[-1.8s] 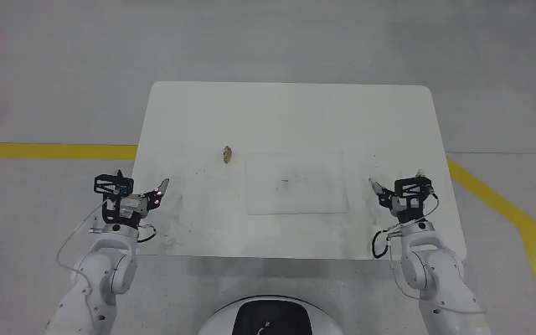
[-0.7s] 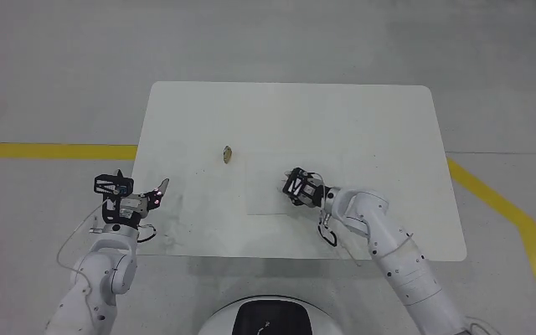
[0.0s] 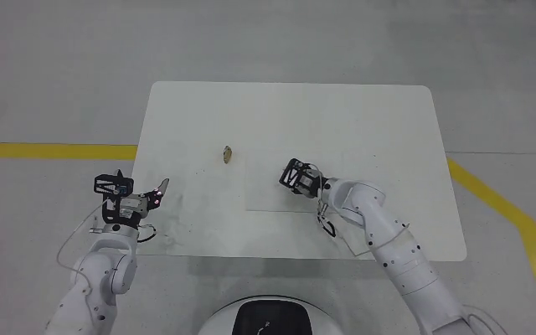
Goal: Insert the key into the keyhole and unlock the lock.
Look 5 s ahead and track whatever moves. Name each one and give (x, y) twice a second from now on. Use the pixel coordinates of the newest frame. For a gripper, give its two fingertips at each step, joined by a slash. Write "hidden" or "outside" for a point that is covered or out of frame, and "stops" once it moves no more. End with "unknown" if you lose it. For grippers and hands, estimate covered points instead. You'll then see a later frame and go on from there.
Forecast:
small silver key: hidden (307, 158) (303, 165) (298, 173) (295, 178) (291, 170) (280, 174) (274, 176) (271, 177) (270, 182) (269, 187)
left gripper: (167, 178)/(119, 170) (167, 178)/(119, 170) (183, 188)/(142, 174) (198, 197)/(165, 177) (210, 203)/(183, 179) (228, 209)/(218, 186) (261, 192)/(248, 175) (275, 184)/(263, 173) (274, 180)/(266, 175) (270, 183)/(265, 180) (267, 188)/(263, 185)
right gripper: (286, 178)/(287, 174) (305, 159)/(310, 155) (302, 167)/(306, 162) (298, 174)/(302, 169) (296, 180)/(298, 174) (291, 172)/(296, 166) (280, 175)/(283, 169) (273, 176)/(277, 171) (271, 178)/(274, 173) (271, 183)/(273, 178) (271, 189)/(273, 183)

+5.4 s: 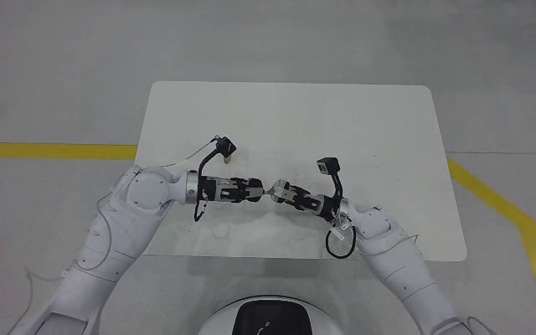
small silver key: (268, 192) (269, 197) (271, 196) (275, 190) (281, 184) (288, 177) (289, 176) (289, 176) (287, 173) (278, 162) (261, 168)
brass padlock: (227, 154) (227, 154) (227, 154) (227, 154) (227, 154) (228, 153) (228, 159) (227, 167) (230, 174) (246, 183) (250, 187)
left gripper: (265, 192)/(262, 188) (267, 195)/(264, 191) (266, 194)/(259, 186) (260, 185)/(248, 173) (246, 172)/(238, 162) (232, 158)/(227, 151) (228, 159)/(223, 154) (225, 165)/(221, 161) (227, 171)/(222, 167) (244, 179)/(238, 174) (248, 182)/(242, 177)
right gripper: (271, 193)/(273, 188) (269, 199)/(271, 193) (271, 199)/(272, 194) (275, 195)/(277, 190) (281, 188)/(283, 183) (288, 181)/(290, 176) (289, 180)/(291, 175) (289, 180)/(291, 175) (287, 178)/(290, 173) (277, 166)/(281, 161) (262, 173)/(265, 168)

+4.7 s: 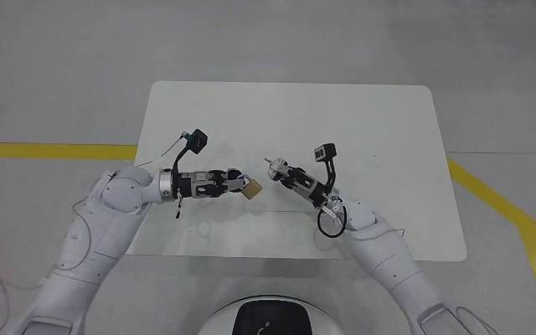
small silver key: (271, 162) (255, 173) (260, 163) (257, 167) (262, 167) (273, 165) (278, 164) (273, 166) (263, 171) (264, 166) (266, 165)
brass padlock: (250, 187) (250, 187) (250, 183) (247, 182) (240, 179) (233, 177) (237, 178) (250, 158) (255, 149) stops
left gripper: (247, 182)/(242, 177) (248, 182)/(242, 177) (249, 178)/(243, 174) (247, 174)/(242, 170) (243, 170)/(239, 167) (238, 168)/(236, 165) (243, 170)/(241, 167) (254, 151)/(252, 148) (256, 143)/(254, 140) stops
right gripper: (270, 167)/(273, 162) (257, 177)/(260, 172) (260, 168)/(263, 163) (257, 172)/(260, 167) (262, 172)/(266, 167) (273, 170)/(277, 165) (277, 170)/(281, 164) (272, 172)/(277, 167) (262, 175)/(267, 170) (264, 171)/(268, 166) (265, 170)/(269, 165)

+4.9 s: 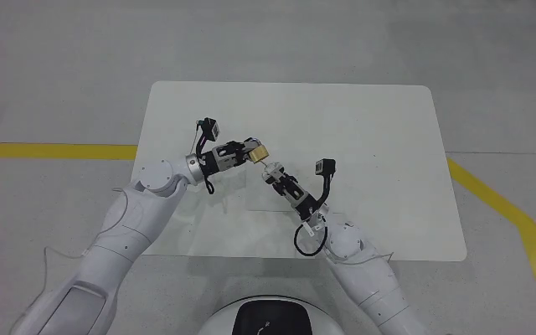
small silver key: (265, 165) (266, 164) (267, 164) (277, 159) (287, 152) (289, 148) stops
brass padlock: (257, 152) (257, 150) (257, 152) (256, 141) (266, 131) (275, 131) (279, 133) stops
left gripper: (259, 144)/(255, 141) (259, 143)/(255, 140) (259, 144)/(255, 142) (257, 135)/(254, 133) (264, 125)/(261, 124) (274, 125)/(269, 123) (277, 126)/(273, 124) stops
right gripper: (265, 170)/(269, 165) (265, 168)/(269, 164) (267, 167)/(271, 163) (278, 161)/(282, 157) (288, 154)/(293, 151) (290, 151)/(295, 148) stops

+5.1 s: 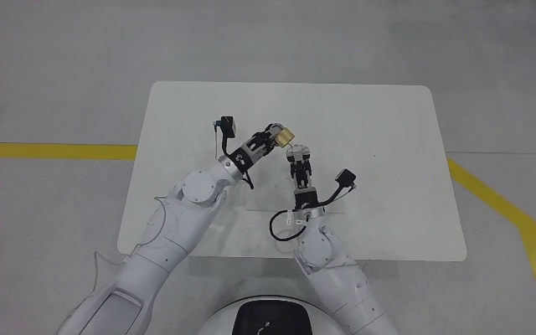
small silver key: (291, 147) (289, 148) (290, 149) (290, 147) (291, 149) (281, 144) (277, 149) (271, 153) (275, 154) (276, 155) (276, 150)
brass padlock: (282, 136) (282, 137) (284, 139) (283, 137) (286, 138) (273, 133) (271, 139) (264, 143) (269, 145) (270, 146) (269, 141)
left gripper: (281, 129)/(276, 126) (281, 129)/(276, 127) (282, 131)/(278, 128) (281, 129)/(276, 126) (283, 130)/(279, 127) (271, 125)/(267, 123) (269, 131)/(265, 128) (264, 136)/(261, 134) (269, 137)/(266, 135) (271, 139)/(267, 137) (268, 132)/(264, 130)
right gripper: (292, 149)/(296, 147) (289, 151)/(293, 148) (289, 152)/(293, 149) (291, 151)/(295, 148) (290, 151)/(294, 148) (291, 156)/(297, 146) (294, 161)/(302, 148) (293, 158)/(305, 152) (281, 158)/(292, 152) (278, 155)/(286, 150) (289, 159)/(295, 153)

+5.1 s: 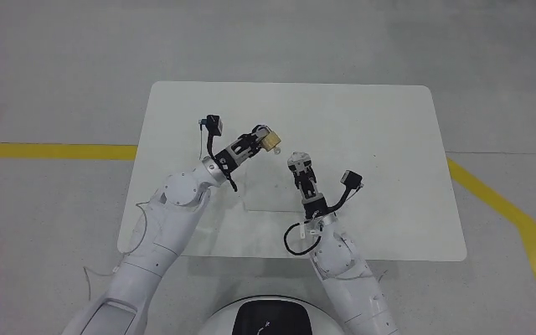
small silver key: (276, 148) (277, 150) (280, 153) (283, 155) (284, 157) (287, 161) (289, 168) (294, 159) (296, 175) (294, 187) (289, 178)
brass padlock: (269, 139) (270, 141) (273, 143) (276, 145) (278, 147) (279, 151) (281, 156) (282, 153) (287, 167) (291, 176) (297, 173)
left gripper: (267, 131)/(263, 128) (269, 132)/(265, 130) (272, 135)/(268, 132) (275, 137)/(271, 134) (277, 139)/(273, 136) (278, 142)/(274, 139) (279, 145)/(275, 140) (278, 142)/(273, 139) (284, 159)/(279, 154) (288, 172)/(285, 165) (291, 158)/(258, 144)
right gripper: (291, 160)/(297, 153) (288, 166)/(303, 154) (284, 167)/(297, 155) (281, 164)/(284, 156) (283, 164)/(286, 159) (287, 166)/(288, 162) (289, 171)/(291, 169) (301, 166)/(312, 160) (330, 162)/(371, 152) (340, 164)/(393, 158) (343, 164)/(397, 159)

